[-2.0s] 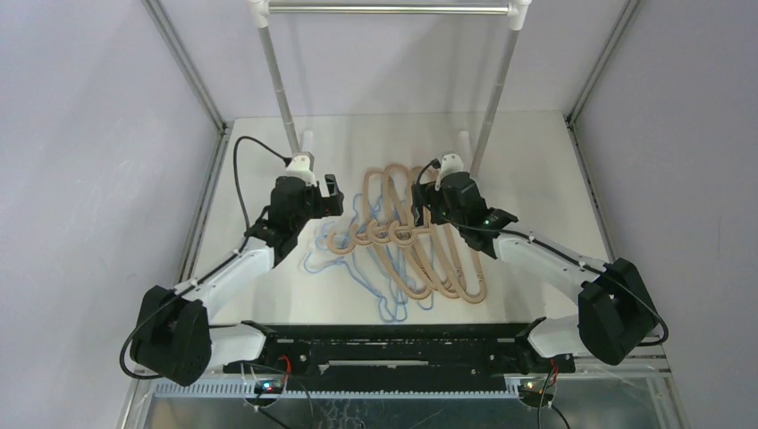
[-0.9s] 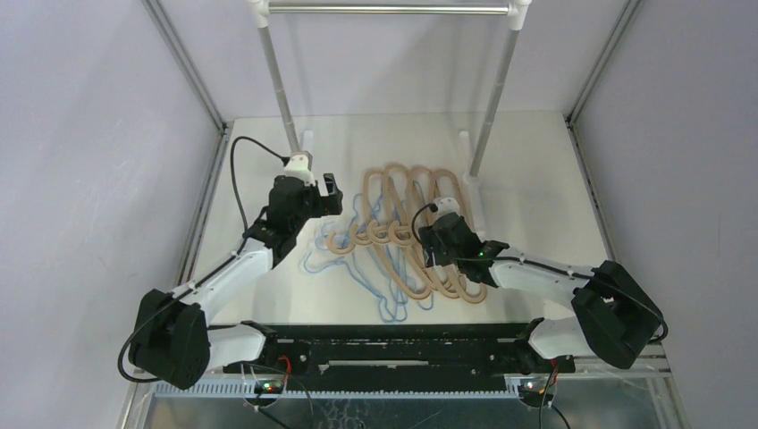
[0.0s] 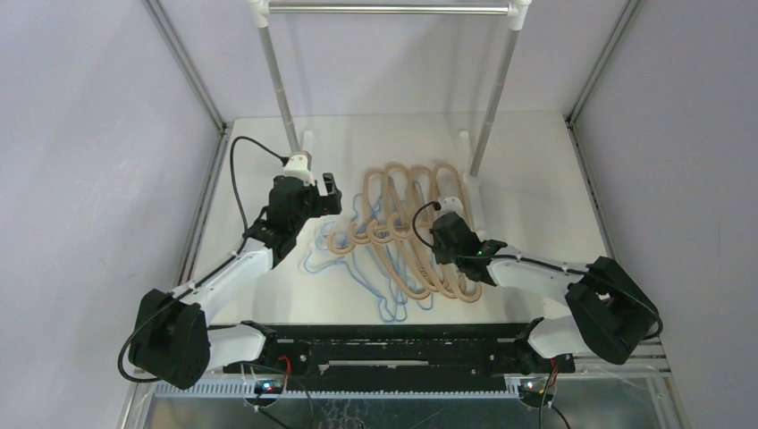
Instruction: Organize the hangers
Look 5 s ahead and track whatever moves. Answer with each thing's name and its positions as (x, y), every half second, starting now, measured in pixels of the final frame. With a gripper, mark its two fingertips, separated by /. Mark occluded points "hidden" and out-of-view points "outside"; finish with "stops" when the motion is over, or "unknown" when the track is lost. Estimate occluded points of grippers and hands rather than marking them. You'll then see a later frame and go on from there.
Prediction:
beige plastic hanger: (445, 232) (434, 177) (398, 94) (383, 85) (379, 62) (380, 63) (379, 72) (399, 70) (390, 71) (379, 69) (381, 73)
robot's right gripper: (439, 247)/(439, 247) (430, 194)/(430, 194) (394, 108)/(394, 108) (380, 89)/(380, 89) (378, 60)/(378, 60) (379, 64)/(385, 75) (405, 111)/(424, 118) (426, 139)/(459, 143) (418, 228)/(447, 223) (419, 263)/(435, 258) (424, 258)/(424, 258)

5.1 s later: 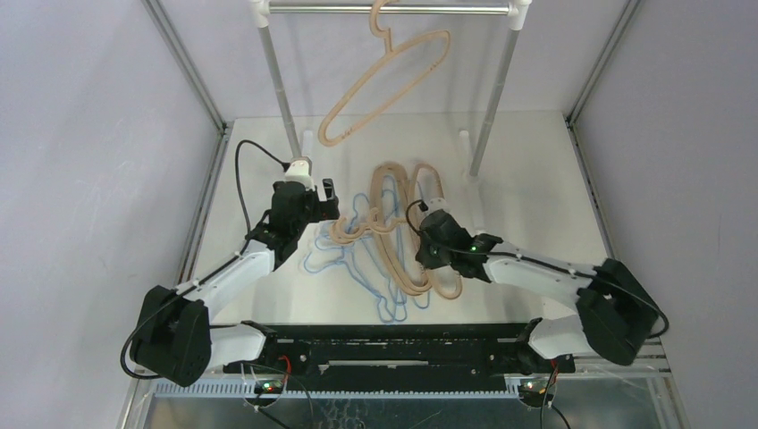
beige plastic hanger: (424, 229) (430, 149) (436, 88) (435, 68) (423, 66) (421, 70) (425, 74) stops
beige plastic hanger: (396, 225) (396, 225) (396, 225) (396, 225) (396, 225) (396, 225) (396, 225) (395, 225) (397, 220) (411, 194) (428, 195)
robot's right gripper: (423, 255)/(423, 255) (428, 189)/(428, 189) (431, 122)/(431, 122) (421, 85)/(421, 85) (410, 80)/(416, 84) (420, 110)/(446, 116) (416, 204)/(447, 201) (395, 267)/(416, 257) (398, 266)/(399, 265) (411, 241)/(413, 240) (427, 239)/(429, 239)

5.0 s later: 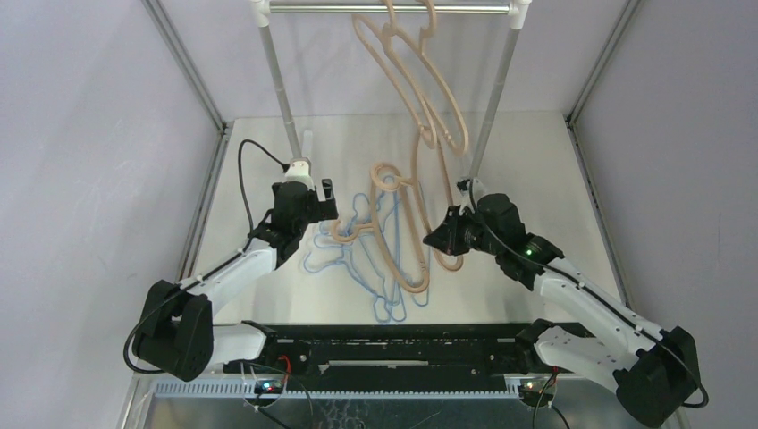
beige plastic hanger: (428, 75) (426, 74) (426, 72) (428, 74) (434, 76) (432, 75) (429, 74) (424, 73) (422, 68) (429, 60) (436, 55)
beige plastic hanger: (429, 196) (390, 206) (405, 195) (449, 194) (466, 207) (481, 206) (484, 208) (481, 197) (475, 155) (475, 94) (484, 95)
white and metal clothes rack: (388, 95) (388, 95) (388, 95) (388, 95) (388, 95) (388, 95) (388, 95) (388, 95) (389, 92) (393, 85) (397, 82)
robot's right gripper: (427, 240)/(428, 239) (395, 252)/(396, 252) (414, 250)/(415, 249) (458, 247)/(460, 246) (472, 265)/(474, 265) (482, 271)/(483, 271) (485, 269)/(486, 268) (481, 282)/(482, 281) (472, 220)/(473, 219) (463, 156)/(463, 156) (469, 167)/(470, 166)

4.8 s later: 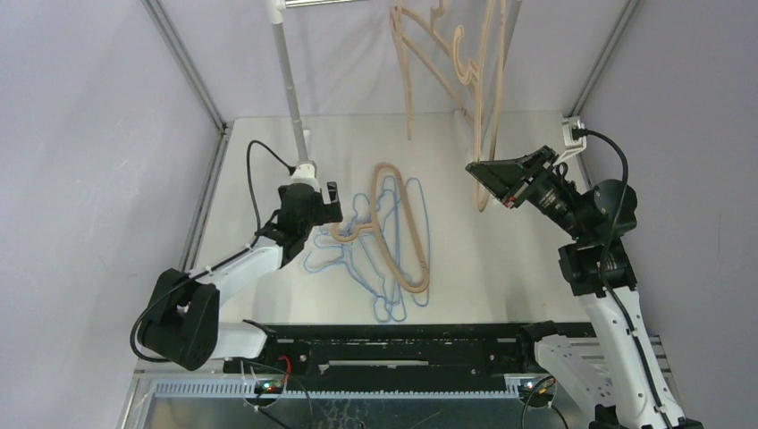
beige plastic hanger: (403, 62) (406, 58) (401, 57) (400, 56) (401, 58) (405, 57) (404, 61) (386, 59) (358, 63) (319, 65) (300, 66)
beige plastic hanger: (436, 56) (437, 55) (433, 55) (432, 56) (432, 57) (435, 57) (432, 58) (403, 58) (366, 60) (324, 63) (304, 66)
beige plastic hanger: (486, 88) (480, 108) (476, 93) (480, 63) (476, 59) (472, 57) (453, 56) (414, 57) (374, 59) (331, 61) (312, 63)
robot's right gripper: (471, 162)/(471, 161) (467, 183)/(468, 183) (469, 160)/(470, 160) (483, 112)/(483, 113) (481, 88)/(480, 89) (480, 74)/(479, 75) (460, 73)/(460, 74) (416, 83)/(416, 84) (375, 89)/(375, 91) (335, 92)/(335, 93) (317, 99)/(317, 101)

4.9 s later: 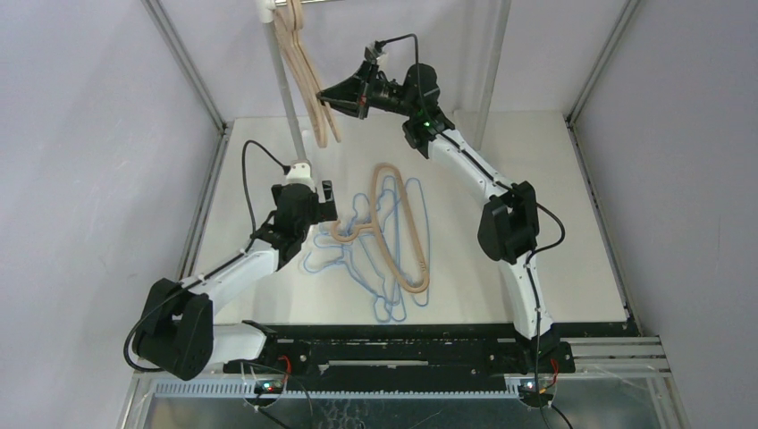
beige plastic hanger: (391, 229) (391, 229) (391, 229) (391, 229) (390, 228) (384, 224) (383, 223) (383, 217) (418, 201) (438, 191) (426, 134)
robot's right gripper: (317, 99)/(317, 100) (329, 118)/(333, 129) (371, 116)/(380, 127) (391, 221)/(412, 216) (403, 281)/(422, 270) (393, 278)/(411, 267) (384, 273)/(396, 265) (394, 267)/(395, 267) (416, 233)/(417, 232) (440, 237)/(441, 237) (436, 180)/(437, 180)

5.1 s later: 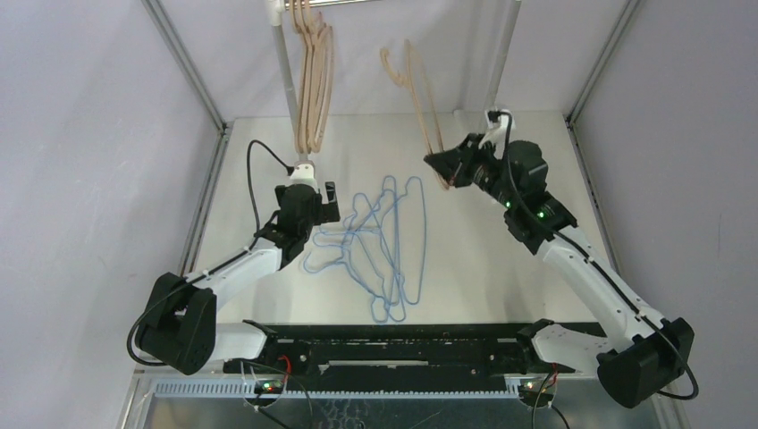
beige plastic hanger: (419, 105) (386, 69) (367, 57) (353, 58) (345, 59) (333, 64) stops
robot's right gripper: (429, 157)/(430, 157) (403, 122)/(403, 122) (378, 102)/(379, 102) (364, 99)/(364, 99) (352, 99)/(352, 99) (341, 113)/(352, 116) (367, 125)/(393, 126) (400, 158)/(432, 155) (398, 229)/(421, 223) (384, 256)/(396, 251) (379, 256)/(387, 253)

